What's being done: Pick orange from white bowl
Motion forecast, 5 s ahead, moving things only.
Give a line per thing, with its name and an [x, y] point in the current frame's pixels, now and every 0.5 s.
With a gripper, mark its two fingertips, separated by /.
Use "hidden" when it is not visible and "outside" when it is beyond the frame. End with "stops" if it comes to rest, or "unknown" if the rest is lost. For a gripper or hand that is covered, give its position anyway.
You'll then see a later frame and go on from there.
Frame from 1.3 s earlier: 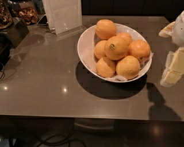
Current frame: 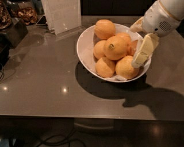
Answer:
orange with green stem: [116, 48] [116, 48] [116, 48] [116, 48] [116, 48] [116, 48] [116, 48] [116, 48] [116, 48] [122, 44] [127, 40]
robot gripper: [135, 66]/[131, 29] [124, 65]/[120, 32] [119, 63]/[116, 35] [116, 60]/[115, 38] [115, 58]/[114, 39] [115, 58]/[114, 39] [115, 59]/[114, 39] [114, 59]/[114, 39] [114, 61]/[114, 40] [119, 58]/[119, 36] [124, 55]/[124, 31]

